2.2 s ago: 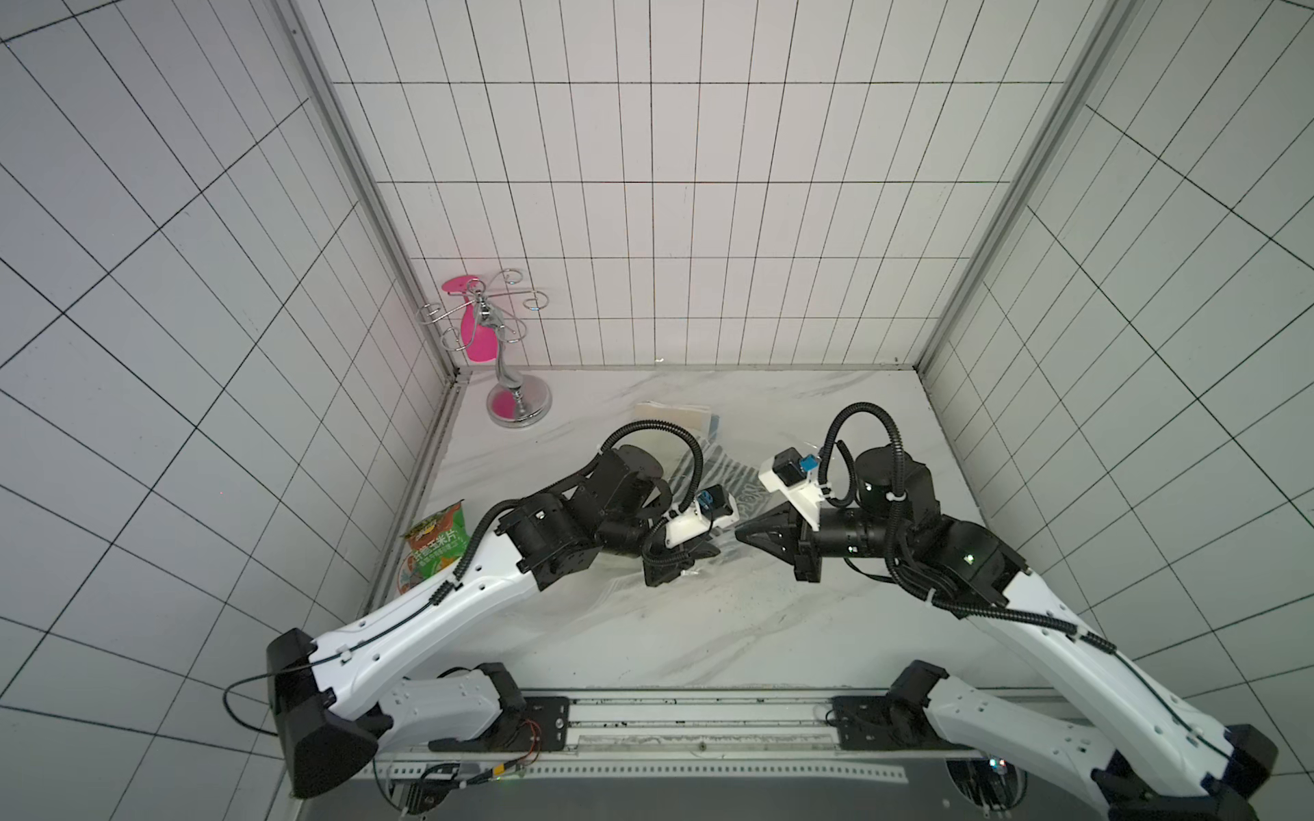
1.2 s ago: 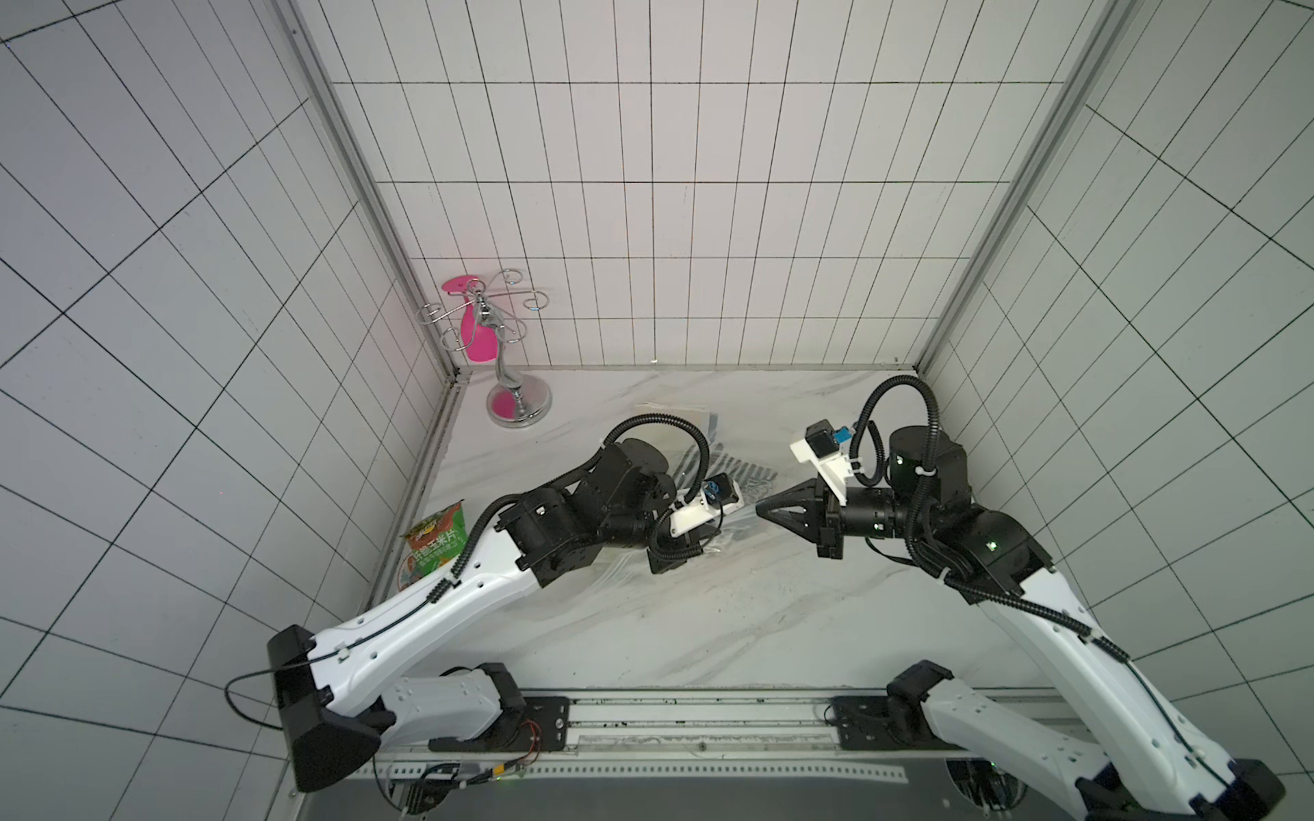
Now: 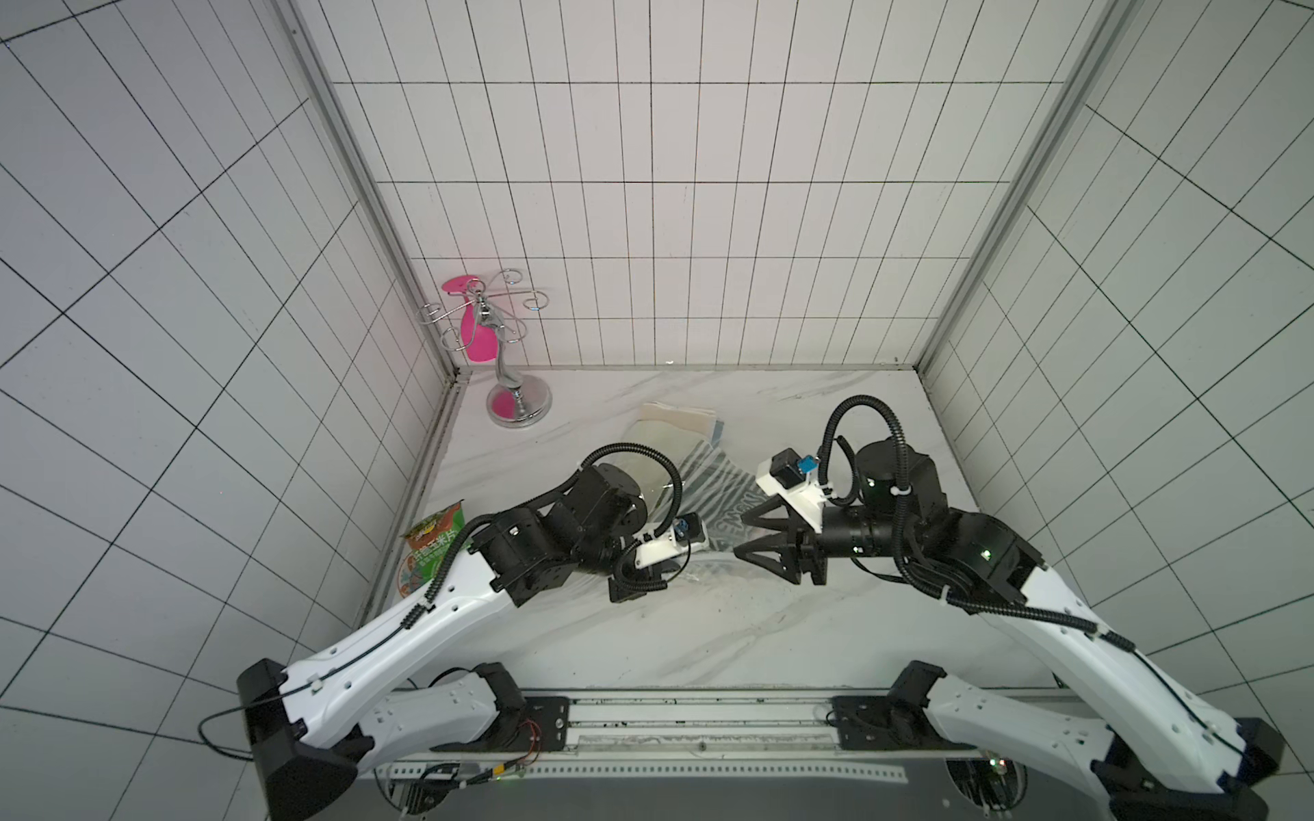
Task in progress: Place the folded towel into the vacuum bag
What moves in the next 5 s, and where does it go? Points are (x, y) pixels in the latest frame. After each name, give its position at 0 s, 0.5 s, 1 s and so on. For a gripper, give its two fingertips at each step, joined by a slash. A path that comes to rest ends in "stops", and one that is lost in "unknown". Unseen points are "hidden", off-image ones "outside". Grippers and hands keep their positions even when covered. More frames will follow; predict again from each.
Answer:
robot's left gripper: (676, 562)/(676, 566) (681, 560)/(682, 564) (688, 545)/(689, 549) (695, 527)/(697, 531) (687, 534)/(688, 539) (636, 551)/(643, 573) (654, 501)/(668, 542) (688, 509)/(698, 540) (691, 520)/(692, 525) stops
robot's right gripper: (735, 552)/(742, 520) (710, 556)/(718, 530) (734, 536)/(735, 535) (758, 524)/(759, 523) (763, 525)/(763, 524) (767, 495)/(767, 494) (761, 495)/(761, 493) (756, 498)/(756, 497) (757, 497)/(757, 496) (762, 500)/(763, 499) (769, 502)/(769, 501)

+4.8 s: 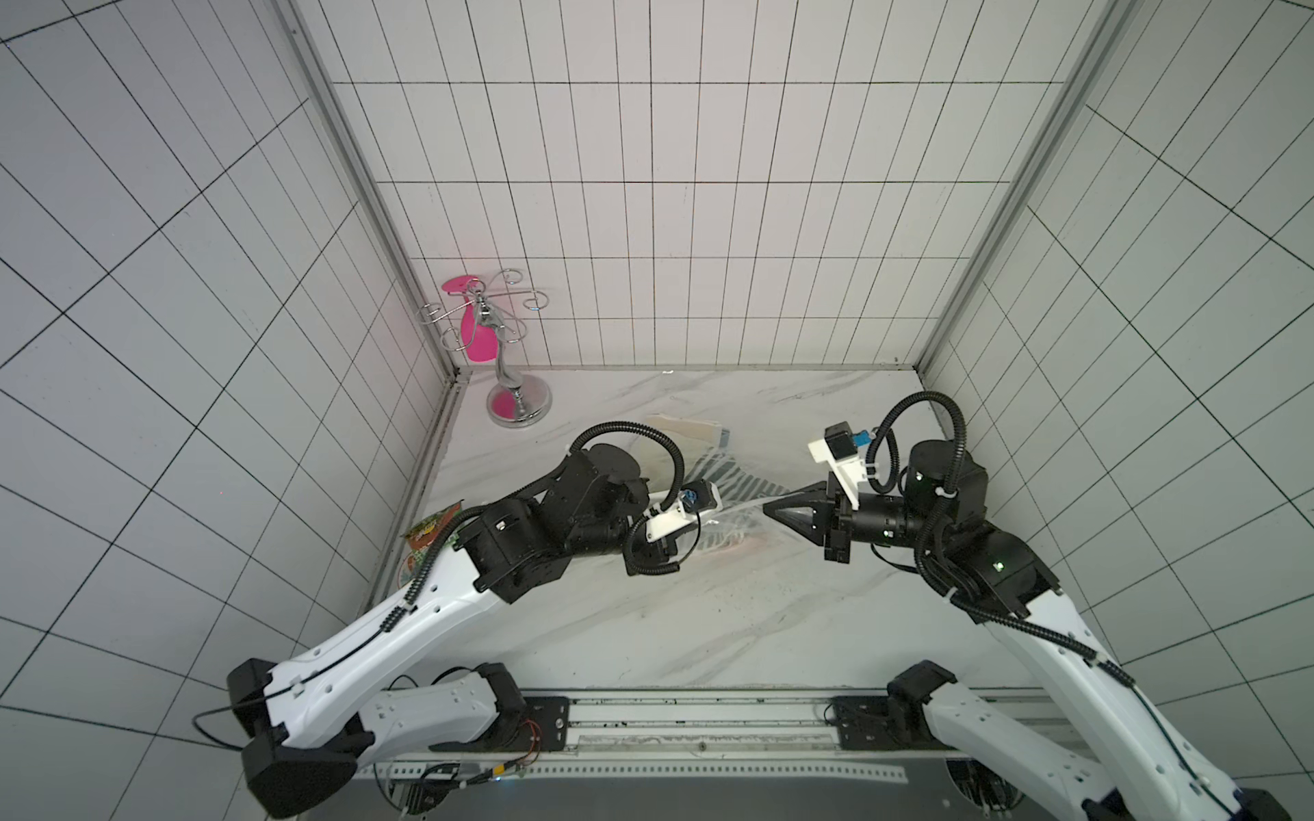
robot's left gripper: (688, 521)/(690, 526) (669, 527)/(670, 532) (662, 534)/(663, 538) (654, 555)/(655, 560) (668, 547)/(669, 552) (673, 542)/(674, 547) (678, 545)/(679, 550) (685, 545)/(685, 550) (670, 547)/(670, 552) (664, 544)/(665, 549) (659, 546)/(659, 551)
robot's right gripper: (766, 502)/(767, 501) (773, 499)/(774, 498) (773, 499)/(773, 499) (750, 556)/(761, 535) (704, 544)/(717, 514) (700, 560)/(711, 532) (703, 546)/(705, 542) (718, 555)/(719, 553) (721, 558)/(721, 557) (752, 550)/(752, 548) (780, 534)/(780, 533)

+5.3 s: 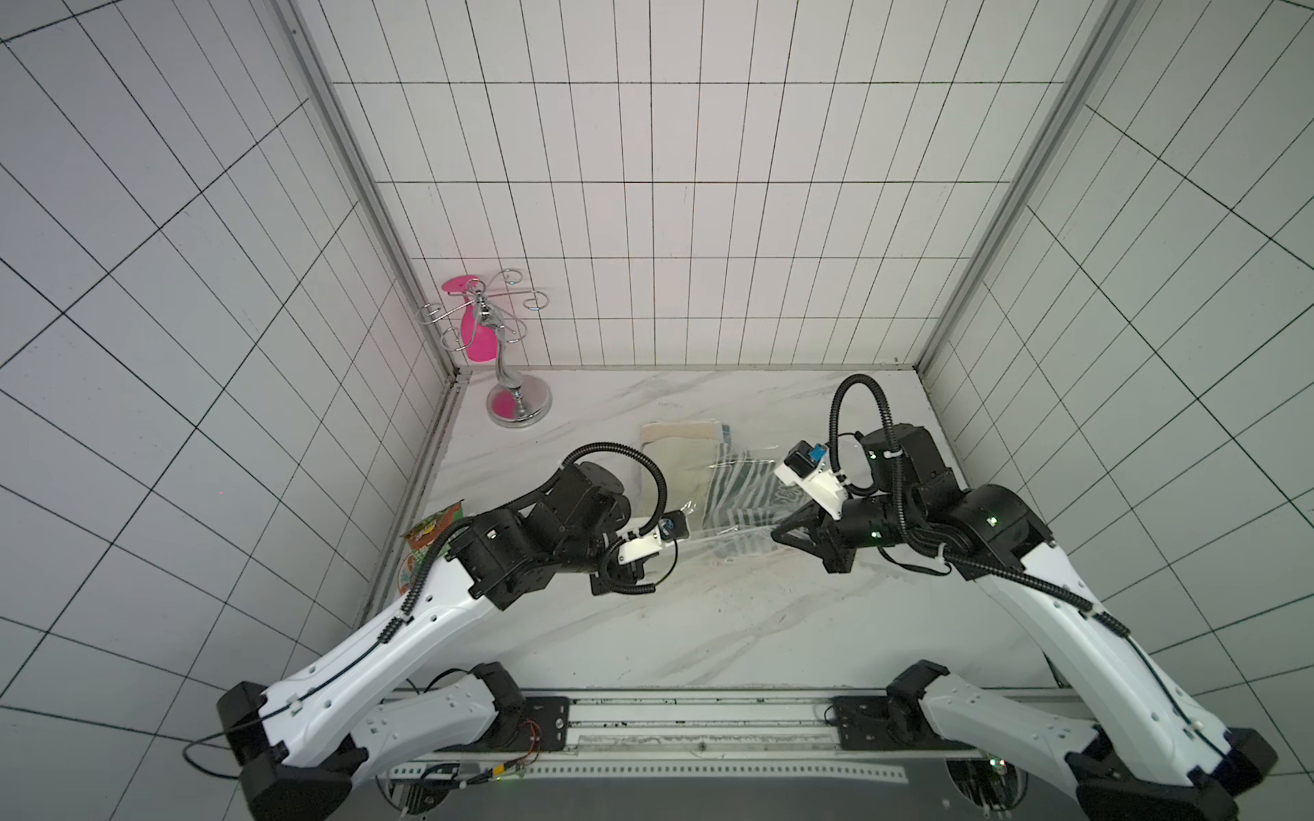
green and white striped towel: (751, 497) (757, 496) (763, 494) (773, 491) (783, 488) (774, 502) (763, 511) (750, 492) (738, 472) (729, 465) (727, 466)
cream folded towel: (677, 484) (680, 484) (684, 484) (691, 482) (703, 479) (703, 486) (693, 489) (675, 470) (657, 451) stops
robot's left gripper: (648, 549)/(649, 553) (629, 553)/(630, 558) (633, 544)/(634, 548) (634, 543)/(635, 547) (565, 560)/(571, 581) (577, 495)/(589, 523) (628, 462)/(643, 479) (697, 511)/(709, 520) (672, 497)/(686, 502) (647, 503)/(661, 507) (562, 436)/(604, 438)
robot's right gripper: (777, 532)/(777, 531) (784, 523)/(785, 521) (795, 510)/(796, 509) (806, 503)/(807, 502) (811, 498)/(812, 497) (783, 538)/(784, 537) (752, 588)/(777, 575) (786, 531)/(816, 542) (733, 471)/(759, 477) (756, 500)/(785, 507) (831, 445)/(875, 453)

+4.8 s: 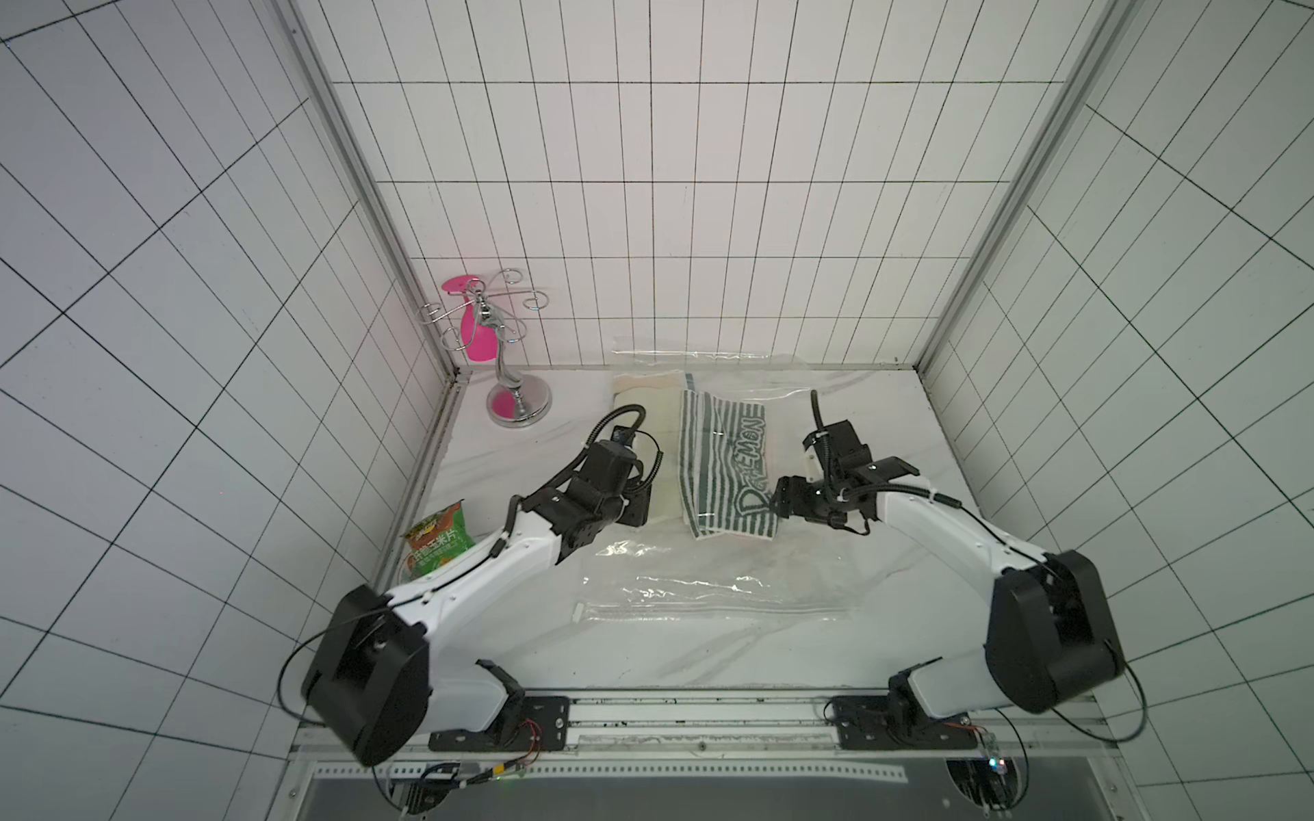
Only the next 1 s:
robot's left gripper: (616, 488)/(647, 494) (485, 476)/(524, 465) (488, 480)/(536, 469)
robot's right gripper: (773, 505)/(807, 511) (874, 482)/(916, 494) (850, 472)/(899, 483)

